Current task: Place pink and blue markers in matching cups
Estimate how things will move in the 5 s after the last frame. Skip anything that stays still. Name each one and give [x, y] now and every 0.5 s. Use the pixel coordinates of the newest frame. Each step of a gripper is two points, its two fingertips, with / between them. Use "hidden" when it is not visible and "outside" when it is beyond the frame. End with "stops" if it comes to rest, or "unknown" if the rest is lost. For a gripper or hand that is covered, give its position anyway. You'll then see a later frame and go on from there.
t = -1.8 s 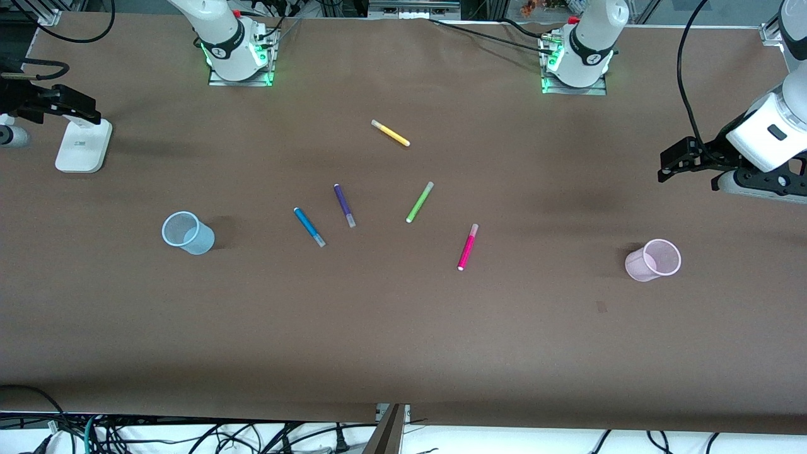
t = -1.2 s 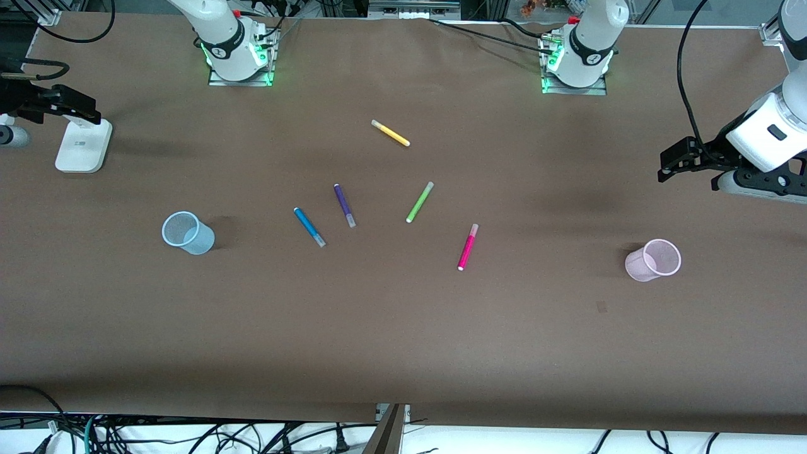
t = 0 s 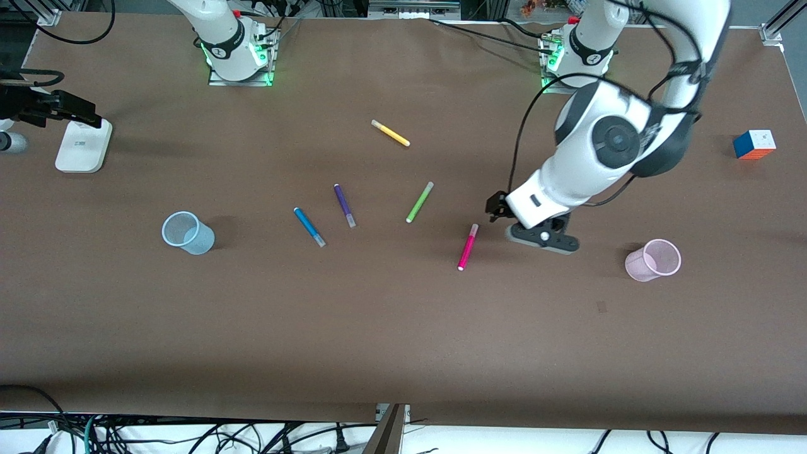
pink marker: [468, 247] [468, 247] [468, 247] [469, 248] [476, 249] [502, 244] [543, 228] hidden hidden hidden hidden
robot's left gripper: [493, 218]/[531, 228] [470, 232]/[504, 242] [462, 230]/[495, 239] [461, 230]/[485, 236] [471, 232]/[477, 233] [498, 226]/[504, 228] [570, 199]/[577, 202] [667, 208]/[674, 212] [722, 220]/[728, 226] [708, 223]/[713, 228] [694, 225]/[701, 233]
robot's right gripper: [46, 122]/[98, 123] [84, 143]/[129, 142] [119, 180]/[161, 176] [194, 221]/[233, 212] [247, 240]/[282, 225] [286, 245]/[317, 228] [298, 249]/[326, 232] [302, 246]/[328, 231] [305, 245]/[326, 233] [314, 243]/[319, 240] [282, 252]/[287, 248]

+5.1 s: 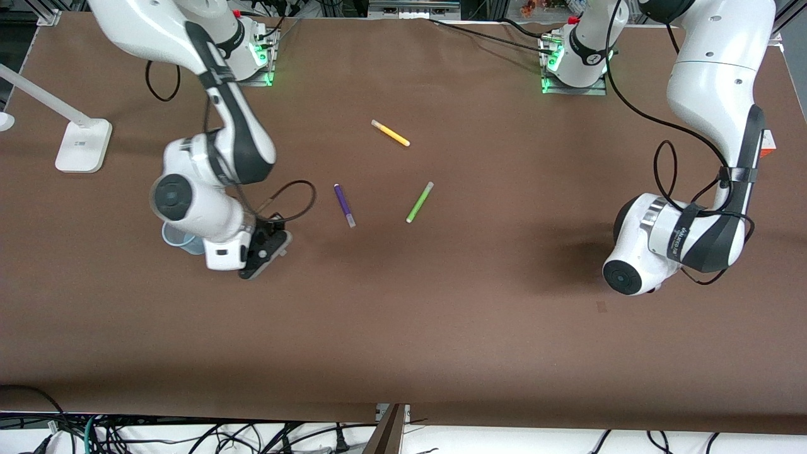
robot's left gripper: [692, 224]/[702, 236] [668, 228]/[703, 256] [627, 217]/[675, 230] [627, 195]/[678, 203] [633, 188]/[682, 193] [630, 184]/[678, 190] [638, 182]/[686, 189] [639, 182]/[687, 189] [640, 182]/[688, 189] [647, 183]/[695, 189] [650, 181]/[698, 187]
robot's right gripper: [274, 250]/[279, 245] [229, 233]/[232, 227] [201, 226]/[202, 220] [196, 225]/[196, 219] [193, 224]/[192, 217] [191, 222]/[191, 216] [190, 234]/[189, 211] [167, 247]/[168, 208] [139, 240]/[149, 206] [115, 219]/[141, 197] [104, 188]/[148, 183]

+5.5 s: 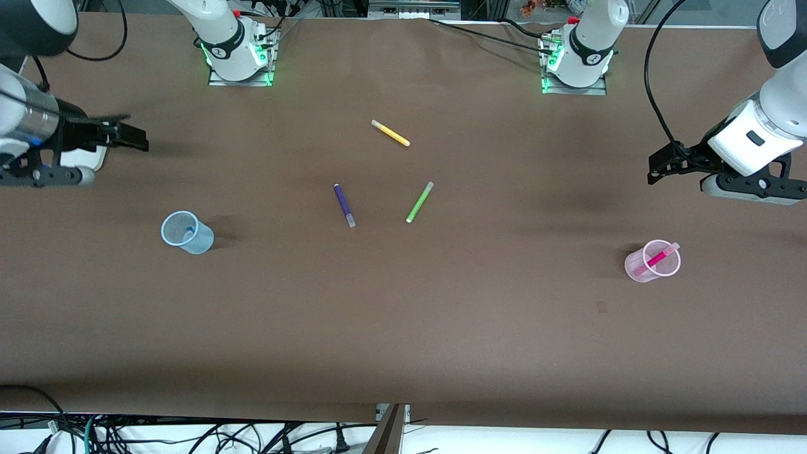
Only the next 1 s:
robot's right gripper: [96, 146]/[144, 145] [67, 114]/[119, 115] [60, 106]/[114, 105]

